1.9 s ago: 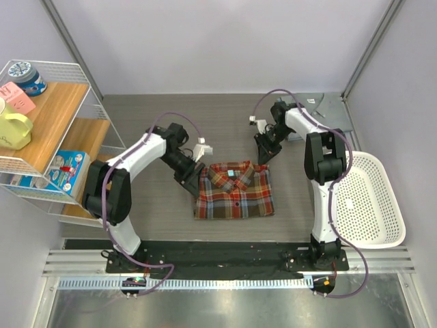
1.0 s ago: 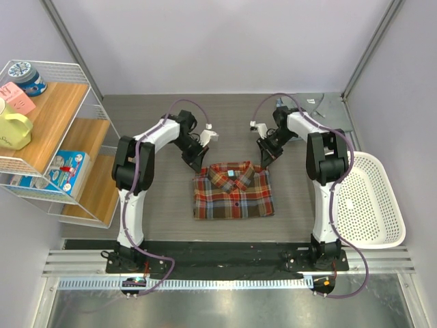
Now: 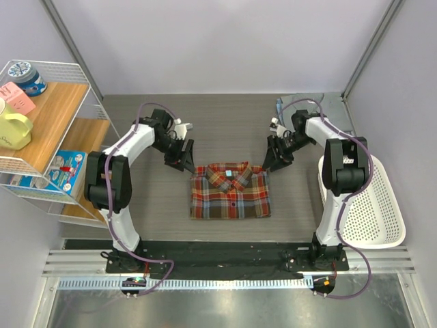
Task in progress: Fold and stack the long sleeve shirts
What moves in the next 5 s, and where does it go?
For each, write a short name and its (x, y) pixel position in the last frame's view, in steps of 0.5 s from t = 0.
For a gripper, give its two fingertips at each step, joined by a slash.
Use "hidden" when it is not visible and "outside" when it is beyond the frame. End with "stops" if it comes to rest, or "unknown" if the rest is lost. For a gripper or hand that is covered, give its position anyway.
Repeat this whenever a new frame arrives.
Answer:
robot's left gripper: (184, 170)/(195, 171) (187, 179)/(197, 177) (198, 180)/(199, 180) (198, 173)/(198, 173) (185, 167)/(198, 171) (195, 136)/(208, 145) (217, 165)/(228, 162) (215, 169)/(223, 160) (208, 174)/(216, 171) (203, 193)/(213, 189) (214, 209)/(224, 207)
robot's right gripper: (263, 168)/(271, 170) (260, 173)/(267, 175) (264, 176)/(265, 176) (269, 174)/(269, 174) (266, 163)/(278, 163) (252, 143)/(265, 131) (238, 167)/(247, 172) (247, 166)/(252, 176) (247, 164)/(254, 168) (250, 186)/(258, 194) (241, 202)/(250, 211)

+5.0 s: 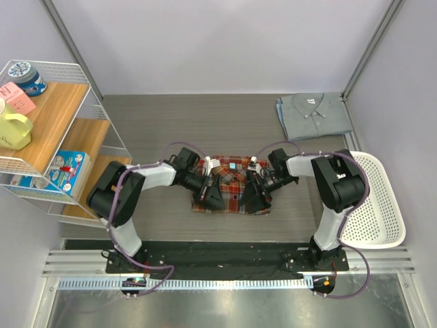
red plaid shirt: (231, 186) (231, 185) (230, 183) (227, 181) (226, 181) (226, 180) (226, 179) (225, 176) (225, 173) (228, 168) (248, 144)
robot's left gripper: (214, 208)/(225, 208) (209, 186)/(218, 183) (223, 165)/(233, 162) (209, 157)/(219, 152) (237, 182)/(241, 205) (248, 199)/(246, 218) (256, 197)/(255, 200) (256, 193)/(256, 194) (257, 185)/(258, 186) (257, 178)/(259, 184) (221, 156)/(233, 176)
robot's right gripper: (240, 204)/(250, 211) (251, 179)/(261, 189) (236, 155)/(245, 163) (238, 147)/(248, 155) (262, 157)/(275, 168) (267, 171)/(281, 184) (264, 180)/(275, 196) (255, 172)/(262, 188) (249, 166)/(256, 183) (252, 163)/(253, 164) (263, 121)/(264, 121)

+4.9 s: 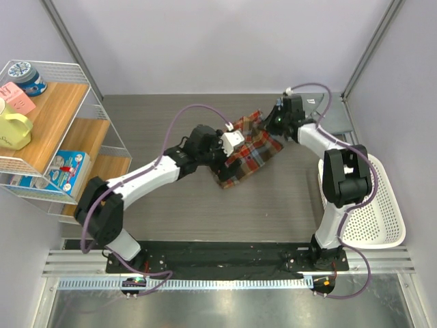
red plaid shirt: (245, 149) (261, 124) (271, 118) (281, 110) (286, 101) (289, 97) (300, 97) (305, 101) (311, 108) (314, 112) (315, 111)
robot's left gripper: (226, 154)/(238, 174) (203, 176)/(216, 195) (198, 176)/(212, 195) (197, 177)/(211, 196) (196, 178)/(210, 197) (195, 179)/(209, 198) (195, 180)/(209, 199) (195, 181)/(208, 201) (196, 181)/(207, 201) (186, 171)/(200, 186) (182, 147)/(201, 157)
robot's right gripper: (261, 127)/(261, 128) (276, 100)/(277, 100) (285, 91)/(286, 91) (290, 83)/(291, 83) (290, 74)/(291, 74) (296, 70)/(297, 70) (313, 70)/(314, 70) (326, 76)/(326, 76) (338, 85)/(339, 85) (343, 90)/(365, 90) (324, 76)/(348, 77)

